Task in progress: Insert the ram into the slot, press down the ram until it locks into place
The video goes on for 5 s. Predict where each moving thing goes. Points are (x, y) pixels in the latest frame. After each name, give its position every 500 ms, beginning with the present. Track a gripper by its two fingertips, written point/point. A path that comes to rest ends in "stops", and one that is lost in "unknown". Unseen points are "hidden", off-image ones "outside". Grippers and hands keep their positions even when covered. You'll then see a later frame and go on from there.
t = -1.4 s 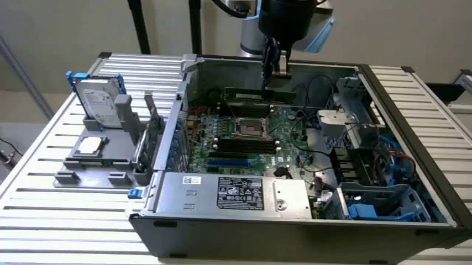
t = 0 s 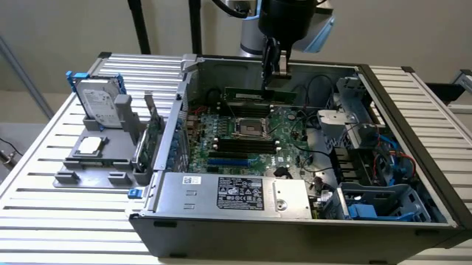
green RAM stick: (260, 96) (258, 101) (256, 106) (255, 110) (253, 115) (252, 119) (251, 122) (250, 125) (250, 126) stops
gripper: (268, 89)/(268, 90) (267, 92)/(267, 93) (266, 96)/(266, 97) (263, 101)/(263, 102) (261, 106)/(261, 107) (259, 110)/(259, 111) (257, 113)/(257, 115) (256, 116)/(256, 118) stops

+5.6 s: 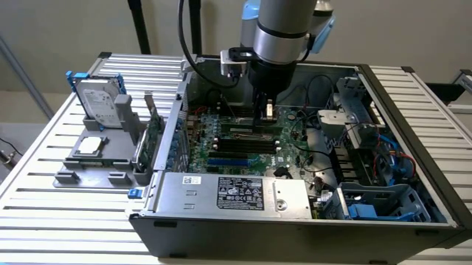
green RAM stick: (251, 130) (251, 131) (251, 133) (250, 135) (248, 137) stops
gripper: (257, 121)/(257, 122) (257, 123)/(257, 124) (257, 124)/(257, 125) (256, 127)/(256, 128) (253, 129)/(253, 130) stops

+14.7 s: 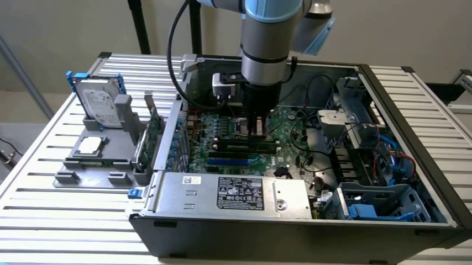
gripper: (251, 135)/(251, 139) (251, 131)/(252, 136) (250, 129)/(251, 134) (250, 131)/(250, 131) (250, 131)/(250, 131) (250, 131)/(250, 131) (250, 132)/(250, 132) (249, 133)/(249, 134) (249, 135)/(249, 135) (249, 135)/(249, 135) (250, 128)/(251, 128)

